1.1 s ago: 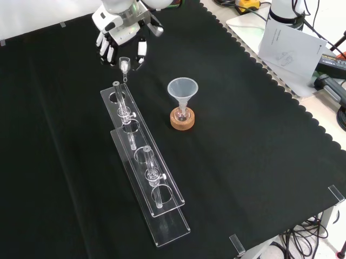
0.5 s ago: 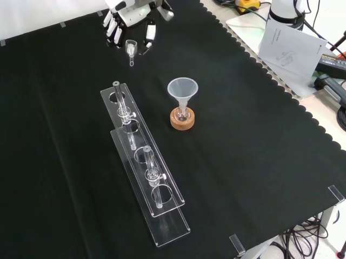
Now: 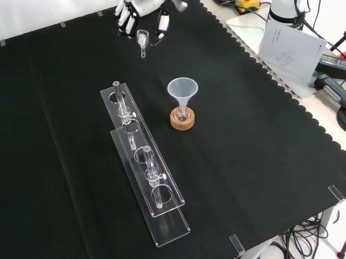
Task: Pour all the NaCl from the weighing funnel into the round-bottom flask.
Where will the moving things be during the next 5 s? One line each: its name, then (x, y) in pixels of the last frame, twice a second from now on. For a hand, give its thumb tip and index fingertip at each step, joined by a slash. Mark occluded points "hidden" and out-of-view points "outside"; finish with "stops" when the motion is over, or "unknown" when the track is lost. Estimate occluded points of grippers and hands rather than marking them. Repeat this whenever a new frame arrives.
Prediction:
glass weighing funnel: (143, 41) (169, 38) (182, 45) (183, 50) (184, 56) (184, 59) (182, 61) (181, 61) (183, 59) (183, 58) (180, 59)
white five-fingered robot hand: (153, 44)/(132, 37) (179, 41)/(158, 36) (192, 47)/(171, 43) (193, 52)/(173, 49) (194, 56)/(175, 54) (194, 59)/(174, 57) (192, 60)/(173, 58) (191, 60)/(172, 59) (193, 58)/(174, 57) (192, 57)/(174, 56) (190, 57)/(171, 56)

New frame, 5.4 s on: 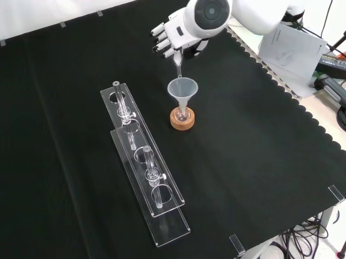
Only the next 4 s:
glass weighing funnel: (178, 59) (183, 66) (183, 66) (183, 66) (182, 66) (183, 66) (185, 66) (184, 63) (183, 59)
white five-fingered robot hand: (188, 57)/(169, 57) (192, 61)/(174, 63) (192, 61)/(174, 63) (191, 60)/(175, 64) (191, 59)/(174, 64) (192, 59)/(176, 64) (193, 59)/(177, 64) (192, 57)/(175, 61) (192, 54)/(174, 55)

